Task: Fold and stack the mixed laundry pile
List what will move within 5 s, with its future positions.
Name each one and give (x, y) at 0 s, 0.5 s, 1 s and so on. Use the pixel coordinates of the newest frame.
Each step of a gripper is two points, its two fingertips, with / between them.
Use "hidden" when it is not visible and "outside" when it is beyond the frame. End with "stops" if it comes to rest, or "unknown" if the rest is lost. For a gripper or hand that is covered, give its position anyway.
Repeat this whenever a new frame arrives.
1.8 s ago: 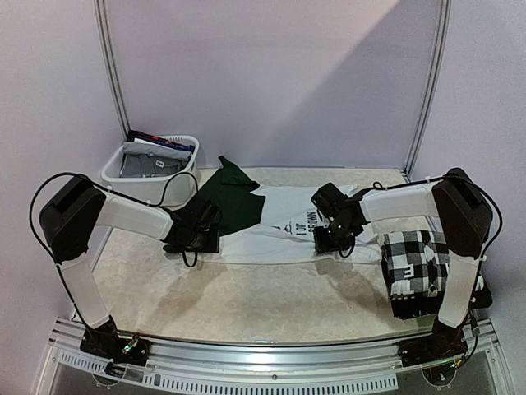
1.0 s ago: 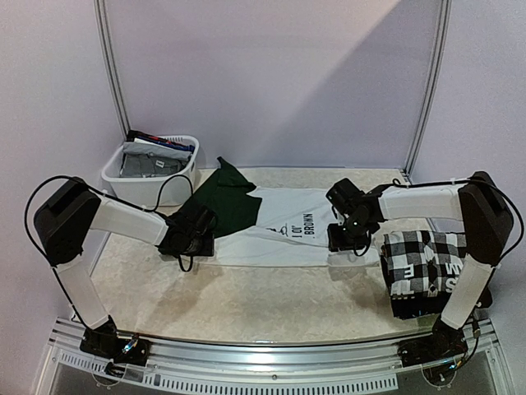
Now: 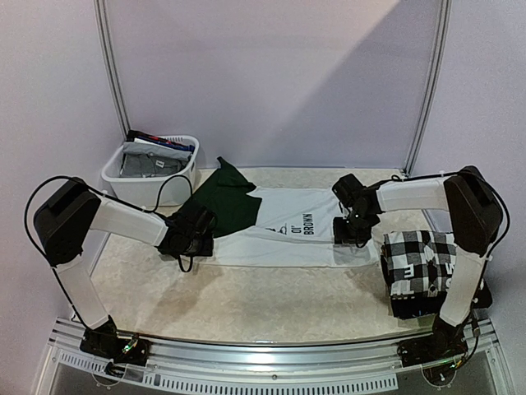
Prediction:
white and green T-shirt: (271, 225) (269, 226) (269, 227) (268, 228) (265, 235) (261, 247) stops
robot's left gripper: (196, 246)/(210, 246) (191, 249)/(207, 250) (183, 245)/(201, 247) (181, 257)/(198, 258) (176, 269)/(192, 270) (168, 286)/(185, 287) (151, 255)/(178, 256) (147, 223)/(181, 226) (155, 202)/(189, 200) (170, 189)/(199, 183) (196, 191)/(213, 187)
robot's right gripper: (337, 241)/(350, 241) (335, 217)/(348, 217) (315, 236)/(328, 236) (316, 259)/(328, 259) (312, 270)/(324, 270) (319, 283)/(332, 283) (317, 264)/(336, 262) (319, 237)/(352, 234) (331, 224)/(364, 225) (340, 222)/(372, 224) (343, 226)/(375, 228)

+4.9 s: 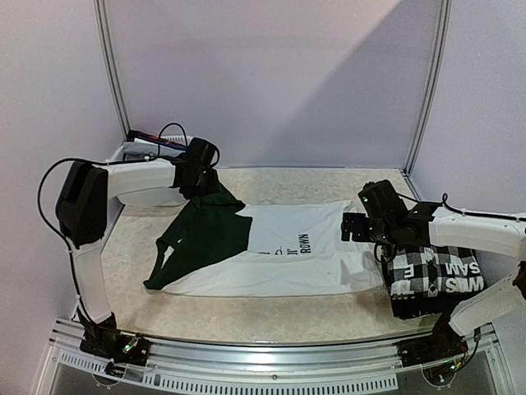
robot's left gripper: (196, 190)/(213, 185) (197, 194)/(208, 191) (202, 201)/(212, 198) (206, 199)/(212, 198) (209, 197)/(209, 197) (211, 178)/(211, 178) (216, 194)/(216, 194) (213, 221)/(213, 221) (197, 230)/(219, 234) (182, 238)/(197, 239) (192, 233)/(192, 233)
robot's right gripper: (343, 226)/(375, 228) (343, 227)/(375, 229) (343, 229)/(375, 229) (342, 230)/(374, 230) (343, 228)/(375, 229) (344, 209)/(374, 214) (339, 199)/(367, 204) (342, 203)/(355, 205) (344, 203)/(346, 204) stops

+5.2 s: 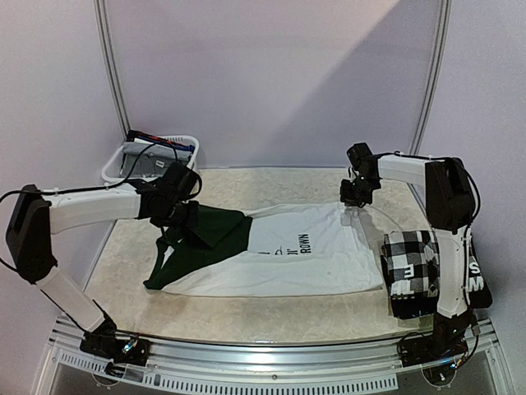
robot's left gripper: (188, 217)/(188, 217) (177, 214)/(177, 214) (174, 226)/(174, 226) (173, 238)/(174, 238) (170, 250)/(170, 250) (170, 259)/(170, 259) (155, 256)/(177, 258) (177, 261)/(188, 262) (188, 262)/(197, 262) (210, 228)/(218, 228) (233, 204)/(240, 204)
robot's right gripper: (347, 203)/(347, 203) (349, 203)/(350, 203) (362, 216)/(362, 216) (371, 228)/(371, 228) (365, 230)/(366, 230) (368, 241)/(372, 241) (359, 217)/(372, 219) (336, 233)/(342, 234) (337, 244)/(344, 245) (322, 260)/(329, 260) (293, 286)/(303, 286)

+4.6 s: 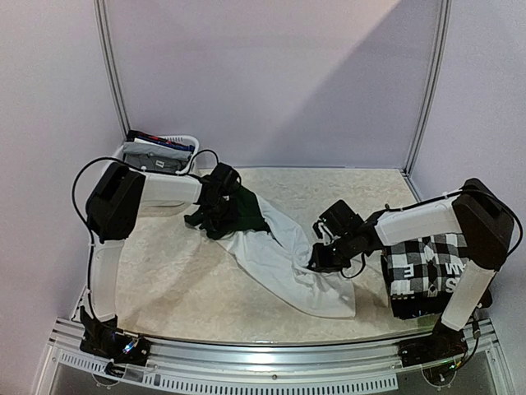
white and green T-shirt: (276, 251) (273, 257) (270, 260) (270, 260) (273, 258) (282, 252) (291, 242) stops
robot's left gripper: (223, 217)/(231, 217) (239, 200)/(245, 200) (227, 189)/(237, 190) (203, 209)/(218, 211) (202, 223)/(219, 227) (208, 228)/(226, 234) (213, 235)/(231, 242) (220, 250)/(239, 259) (237, 283)/(255, 293) (242, 301)/(265, 312) (244, 307)/(268, 315)
robot's right gripper: (309, 270)/(316, 270) (290, 301)/(303, 299) (280, 238)/(294, 235) (253, 207)/(262, 206) (246, 219)/(254, 220) (267, 208)/(273, 211) (291, 191)/(296, 196) (282, 187)/(291, 193) (295, 190)/(315, 194) (323, 229)/(352, 231) (331, 242)/(360, 243)

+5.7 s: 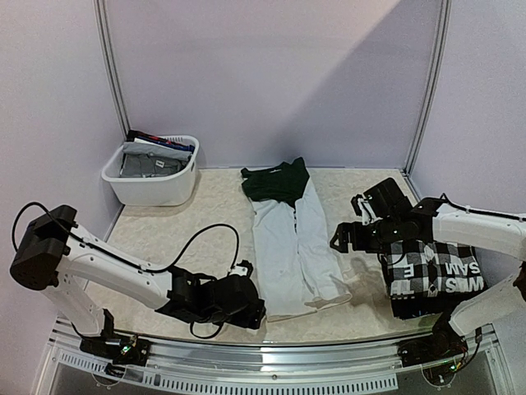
white and green T-shirt: (293, 239) (293, 239) (293, 239) (293, 239) (290, 240) (287, 241) (287, 241) (287, 241) (287, 241) (286, 245) (285, 248)
robot's left gripper: (236, 305)/(265, 312) (241, 303)/(272, 311) (254, 304)/(277, 309) (271, 309)/(273, 309) (251, 308)/(251, 308) (254, 308)/(254, 308) (255, 308)/(256, 308) (256, 308)/(256, 308) (256, 308)/(256, 309) (256, 309)/(256, 309) (255, 315)/(255, 315)
robot's right gripper: (332, 244)/(360, 245) (332, 246)/(361, 248) (332, 249)/(360, 250) (331, 250)/(360, 251) (325, 274)/(351, 275) (323, 303)/(342, 308) (323, 312)/(329, 314) (323, 312)/(339, 315) (323, 301)/(344, 306) (327, 303)/(328, 303) (332, 309)/(332, 309)

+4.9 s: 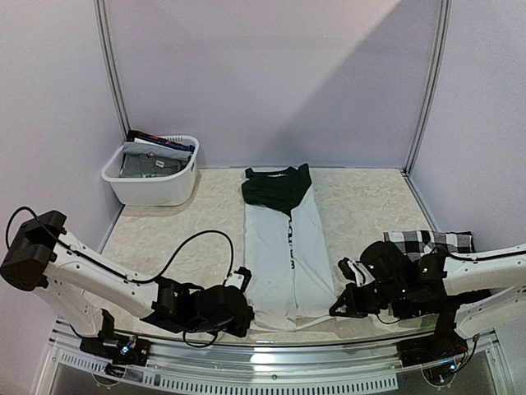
white and green T-shirt: (285, 249) (284, 244) (284, 230) (284, 222) (283, 217) stops
robot's left gripper: (253, 316)/(253, 316) (250, 302)/(250, 302) (244, 277)/(245, 277) (239, 251)/(239, 251) (239, 227)/(239, 227) (243, 212)/(244, 212) (244, 211)/(244, 211) (243, 215)/(247, 215) (228, 196)/(244, 196) (253, 217)/(260, 218) (260, 237)/(266, 238)
robot's right gripper: (331, 313)/(331, 313) (331, 297)/(331, 297) (324, 270)/(325, 270) (319, 244)/(319, 244) (323, 221)/(323, 221) (318, 205)/(318, 205) (310, 205)/(311, 205) (309, 205)/(312, 206) (303, 184)/(318, 187) (284, 215)/(289, 215) (280, 228)/(282, 228)

